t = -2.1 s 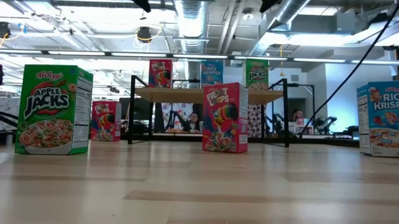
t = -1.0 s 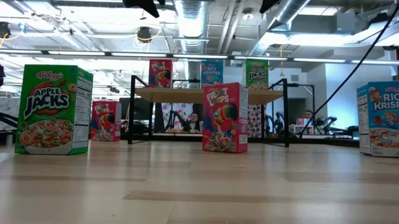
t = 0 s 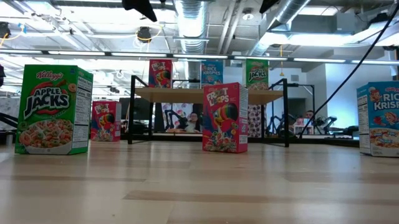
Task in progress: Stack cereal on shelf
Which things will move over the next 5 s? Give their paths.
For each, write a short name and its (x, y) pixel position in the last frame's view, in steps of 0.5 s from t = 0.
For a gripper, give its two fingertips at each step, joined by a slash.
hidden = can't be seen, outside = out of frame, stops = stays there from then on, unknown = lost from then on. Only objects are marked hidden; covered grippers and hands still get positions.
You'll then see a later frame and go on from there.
robot's left gripper: (157, 21)/(164, 2) (148, 6)/outside outside outside outside outside (65, 26)/(33, 6) (63, 56)/(30, 45) (79, 64)/(51, 54) (79, 66)/(49, 55) (76, 79)/(45, 71)
robot's right gripper: (263, 9)/(260, 19) (263, 9)/(261, 19) outside/(261, 12) outside outside outside outside outside stops

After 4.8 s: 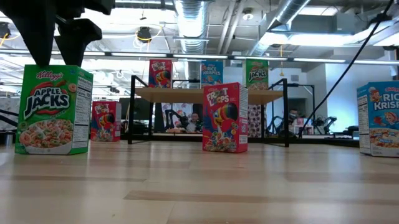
green Apple Jacks cereal box: (54, 110) (54, 110) (54, 110) (52, 109) (47, 107) (82, 73) (124, 49) (147, 39) (168, 30) (188, 21) (201, 13)
robot's left gripper: (77, 75)/(46, 67) (75, 79)/(44, 71) (76, 80)/(45, 72) (70, 78)/(51, 73) (65, 76)/(46, 70) (95, 46)/(79, 34) (128, 29)/(117, 17) (154, 11)/outside (165, 8)/outside (177, 8)/outside (186, 0)/outside

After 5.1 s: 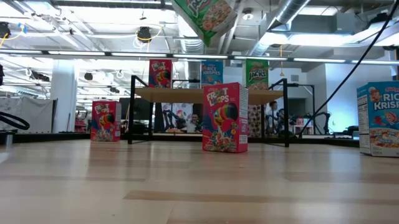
green Apple Jacks cereal box: (204, 11) (204, 11) (206, 8) (208, 5) (211, 3) (217, 1) (219, 0) (219, 0) (219, 0) (219, 0) (226, 1)

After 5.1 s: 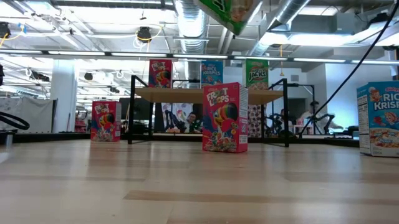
green Apple Jacks cereal box: (228, 1) (246, 10) (262, 10) (261, 28) (259, 48) (257, 60) (254, 67) stops
robot's left gripper: outside outside outside outside outside outside outside outside outside stops
robot's right gripper: outside/(222, 1) (241, 3)/(239, 12) (261, 4)/(261, 11) (260, 22)/(260, 29) (259, 45)/(260, 52) (256, 57)/(257, 63) (253, 61)/(255, 66) (254, 63)/(256, 68) (256, 60)/(258, 66) (268, 59)/(271, 65) (269, 44)/(272, 56)

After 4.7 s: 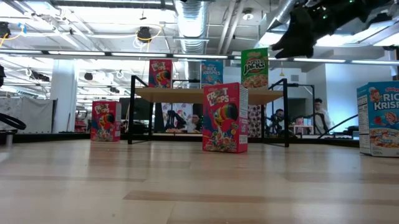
robot's left gripper: (187, 0)/outside (186, 2)/outside (186, 2)/outside (186, 1)/outside (186, 2)/outside (182, 4)/(187, 1) outside outside (152, 1)/outside stops
robot's right gripper: (271, 53)/(275, 62) (266, 43)/(268, 56) (254, 57)/(257, 68) (253, 68)/(260, 76) (250, 61)/(256, 72) (246, 50)/(253, 65) (238, 22)/(245, 42) (246, 10)/(254, 25) (267, 46)/(278, 57) (267, 60)/(280, 69) (268, 73)/(282, 81)

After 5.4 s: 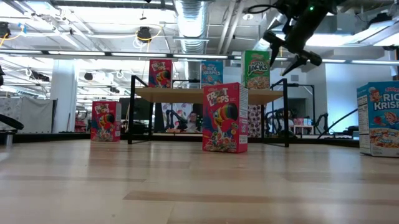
robot's right gripper: (267, 73)/(281, 81) (263, 70)/(277, 78) (266, 72)/(280, 79) (265, 70)/(279, 78) (261, 67)/(274, 75) (260, 65)/(272, 74) (264, 53)/(276, 63) (260, 39)/(271, 52) (253, 44)/(264, 56) (254, 48)/(265, 60) (248, 31)/(256, 44)

